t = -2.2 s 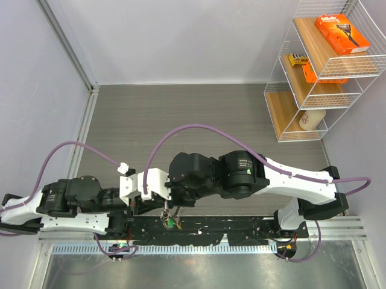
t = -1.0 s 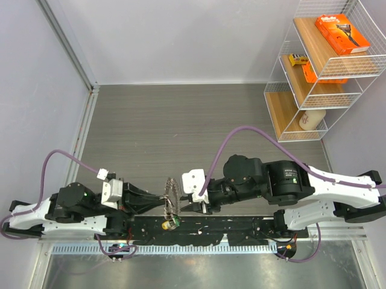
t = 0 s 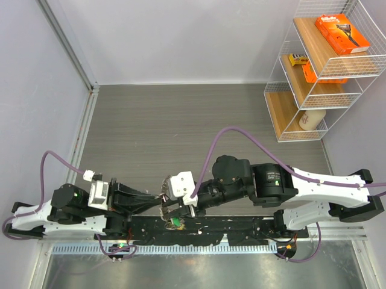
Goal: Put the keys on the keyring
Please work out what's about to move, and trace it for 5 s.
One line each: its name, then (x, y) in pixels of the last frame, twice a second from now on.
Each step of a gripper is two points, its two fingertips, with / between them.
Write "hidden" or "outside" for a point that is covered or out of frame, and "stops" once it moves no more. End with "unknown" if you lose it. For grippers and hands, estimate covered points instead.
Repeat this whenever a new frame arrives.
large metal keyring with tagged keys: (169, 203) (169, 204) (170, 206) (171, 211) (171, 213) (171, 213) (169, 211) (166, 208) (168, 210) stops
robot's left gripper: (163, 199)/(163, 199) (162, 200)/(162, 200) (162, 202)/(162, 202) (163, 205)/(163, 205) (163, 206)/(163, 206) (162, 206)/(162, 206) (163, 205)/(163, 208) (162, 204)/(161, 212) (166, 202)/(166, 210) (168, 206)/(168, 206) (167, 204)/(167, 204)
robot's right gripper: (165, 216)/(163, 207) (163, 214)/(161, 203) (161, 211)/(159, 197) (159, 207)/(157, 193) (158, 206)/(157, 199) (158, 205)/(158, 205) (159, 203)/(159, 202) (161, 200)/(161, 199) (164, 201)/(164, 200) (166, 202)/(166, 201) (164, 202)/(164, 197)

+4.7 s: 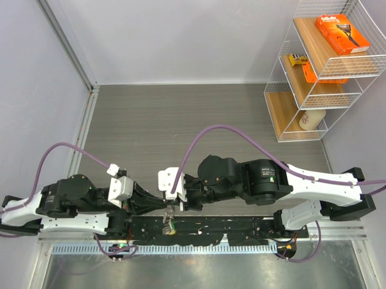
large metal keyring with tagged keys: (169, 211) (168, 210) (167, 208) (165, 209) (165, 209) (164, 207) (165, 208) (163, 208) stops
robot's left gripper: (168, 205)/(168, 205) (166, 206)/(166, 206) (164, 204)/(164, 204) (163, 204)/(163, 204) (162, 203)/(162, 203) (162, 203)/(162, 203) (163, 204)/(163, 204) (161, 204)/(161, 204) (161, 205)/(161, 205) (158, 204)/(158, 204) (155, 203)/(155, 203)
robot's right gripper: (166, 202)/(166, 201) (170, 199)/(170, 191) (167, 205)/(167, 197) (164, 203)/(164, 203) (163, 205)/(163, 202) (165, 204)/(165, 203) (168, 206)/(168, 206) (166, 206)/(166, 205) (167, 205)/(167, 204) (172, 203)/(172, 196) (167, 205)/(167, 197)

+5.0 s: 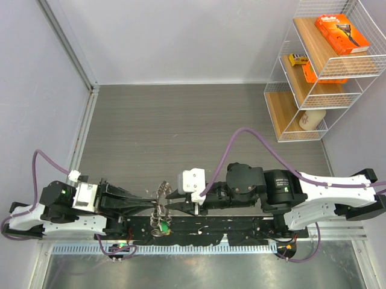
large metal keyring with tagged keys: (161, 209) (161, 209) (160, 210) (156, 208) (157, 210) (165, 216) (170, 225) (166, 232) stops
robot's left gripper: (156, 203)/(156, 203) (157, 204)/(157, 204) (156, 203)/(156, 203) (154, 203)/(154, 203) (153, 205)/(153, 205) (154, 206)/(153, 211) (161, 207)/(160, 214) (164, 222)/(163, 229) (163, 223)/(162, 229) (164, 224)/(163, 228) (164, 225)/(164, 225)
robot's right gripper: (166, 206)/(166, 198) (162, 212)/(162, 203) (159, 212)/(158, 203) (155, 208)/(155, 202) (155, 206)/(155, 205) (166, 209)/(166, 209) (171, 218)/(171, 217) (169, 227)/(169, 227) stops

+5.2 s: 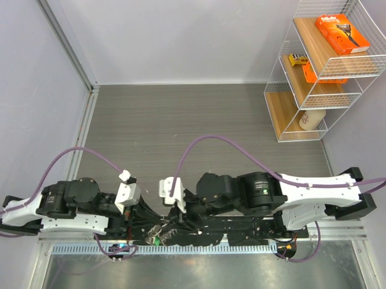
large metal keyring with tagged keys: (162, 230) (166, 219) (166, 215) (166, 214) (166, 214) (165, 217) (164, 220) (163, 213) (160, 213) (159, 215) (159, 217)
robot's left gripper: (163, 221)/(163, 221) (163, 212)/(163, 212) (165, 211)/(165, 211) (162, 211)/(162, 211) (164, 210)/(164, 210) (162, 210)/(162, 210) (161, 209)/(161, 209) (160, 208)/(160, 208) (156, 207)/(156, 207) stops
robot's right gripper: (167, 227)/(167, 220) (172, 220)/(171, 210) (170, 216)/(170, 206) (168, 214)/(168, 206) (169, 211)/(169, 211) (168, 213)/(168, 213) (168, 215)/(168, 212) (171, 213)/(171, 206) (165, 214)/(165, 206) (161, 214)/(161, 206) (158, 211)/(158, 210)

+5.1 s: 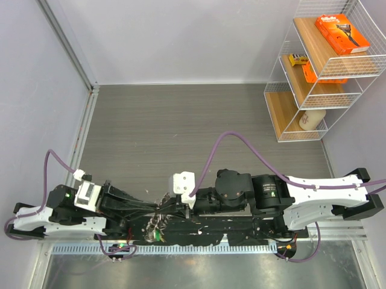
large metal keyring with tagged keys: (159, 217) (168, 223) (174, 235) (172, 238) (164, 237) (161, 237) (162, 236) (162, 232) (166, 220) (171, 213) (176, 208)
robot's left gripper: (157, 207)/(157, 207) (152, 202)/(150, 209) (162, 212)/(159, 224) (163, 221)/(161, 231) (163, 222)/(161, 230) (162, 223)/(161, 228) (161, 226)/(161, 226) (163, 222)/(163, 222) (165, 215)/(165, 215) (170, 207)/(170, 207) (171, 203)/(171, 203)
robot's right gripper: (158, 211)/(158, 210) (169, 215)/(169, 214) (176, 232)/(176, 231) (173, 231)/(173, 231) (163, 225)/(163, 224) (162, 224)/(162, 223) (163, 224)/(163, 223) (165, 224)/(165, 216) (174, 213)/(175, 202) (174, 213)/(175, 203) (178, 209)/(178, 200)

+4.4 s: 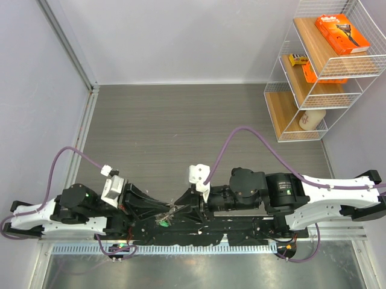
large metal keyring with tagged keys: (171, 213) (176, 208) (173, 209) (172, 211) (172, 214) (173, 213) (173, 213) (172, 213) (171, 214) (182, 198) (197, 177)
robot's left gripper: (170, 207)/(170, 207) (171, 203)/(171, 203) (171, 206)/(171, 206) (169, 207)/(169, 207) (169, 207)/(169, 207) (169, 207)/(169, 207) (169, 207)/(169, 207) (168, 207)/(168, 207) (168, 207)/(168, 207) (153, 195)/(151, 204) (153, 196)/(152, 203)
robot's right gripper: (174, 213)/(175, 203) (178, 210)/(178, 200) (177, 202)/(177, 201) (173, 207)/(173, 206) (176, 209)/(176, 203) (179, 210)/(179, 200) (173, 213)/(173, 202) (170, 211)/(170, 203) (170, 208)/(170, 207) (173, 203)/(173, 203) (179, 182)/(179, 182)

